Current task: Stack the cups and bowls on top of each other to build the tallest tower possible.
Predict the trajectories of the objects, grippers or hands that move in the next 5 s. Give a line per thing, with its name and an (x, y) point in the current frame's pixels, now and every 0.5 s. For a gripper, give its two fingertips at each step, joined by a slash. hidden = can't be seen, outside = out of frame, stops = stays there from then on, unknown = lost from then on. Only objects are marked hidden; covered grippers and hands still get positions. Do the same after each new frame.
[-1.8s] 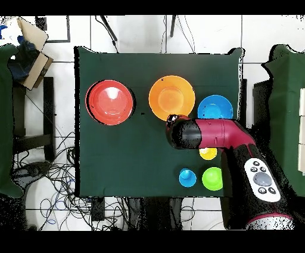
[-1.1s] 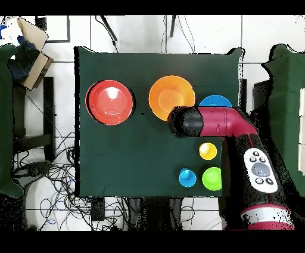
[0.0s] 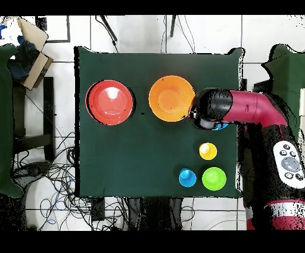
blue bowl: (215, 112) (215, 112) (209, 112) (206, 113) (208, 114) (211, 117) (213, 119) (218, 123) (221, 120) (223, 116) (225, 114)
orange bowl: (172, 98) (172, 98) (169, 97) (167, 96) stops
gripper: (198, 116)/(208, 118) (198, 110)/(208, 111) (188, 112)/(197, 112) (186, 112)/(195, 112) (187, 110)/(196, 111) (190, 106)/(199, 106) (200, 103)/(209, 103) (207, 108)/(216, 109) (204, 110)/(213, 111) (201, 113)/(210, 114) (203, 117)/(212, 117)

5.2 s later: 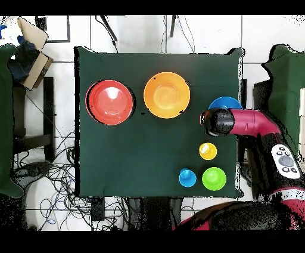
blue bowl: (225, 114) (225, 114) (224, 115) (230, 118) (231, 118) (227, 117) (212, 115) (192, 113) (177, 113) (162, 109) (147, 102)
gripper: (206, 117)/(215, 118) (205, 118)/(214, 119) (202, 119)/(211, 119) (211, 115)/(212, 115) (213, 115)/(213, 115) (211, 116)/(211, 116) (193, 110)/(193, 110) (173, 110)/(173, 110) (163, 111)/(163, 111) (152, 104)/(152, 104) (138, 92)/(138, 92)

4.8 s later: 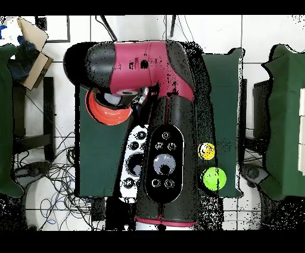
blue bowl: (152, 104) (138, 97) (133, 96) (127, 95) (121, 95) (117, 97) (112, 100) (105, 102) (103, 104) (106, 105) (105, 109)
gripper: (142, 97)/(142, 97) (130, 84)/(130, 84) (119, 81)/(119, 81) (117, 84)/(117, 84) (110, 86)/(110, 86) (109, 86)/(109, 86) (105, 87)/(105, 87) (91, 91)/(91, 91) (90, 90)/(90, 90) (97, 92)/(97, 92) (95, 96)/(95, 96)

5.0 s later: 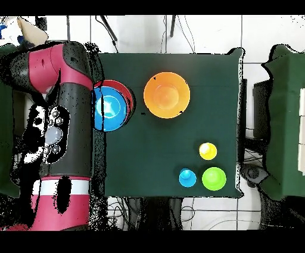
gripper: (94, 96)/(94, 96) (93, 94)/(93, 94) (96, 93)/(96, 93) (98, 93)/(98, 93) (96, 91)/(103, 97) (96, 91)/(103, 97) (93, 89)/(101, 95) (86, 83)/(94, 90) (76, 76)/(85, 84) (82, 78)/(92, 87) (110, 86)/(119, 97)

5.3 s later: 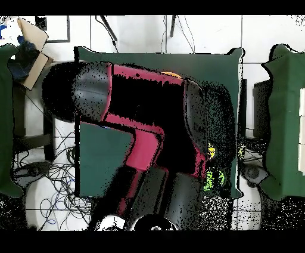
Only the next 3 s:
gripper: (144, 86)/(152, 98) (186, 86)/(195, 98) (201, 89)/(210, 99) (203, 86)/(212, 96) (201, 85)/(209, 94) (195, 93)/(203, 100) (192, 93)/(201, 100)

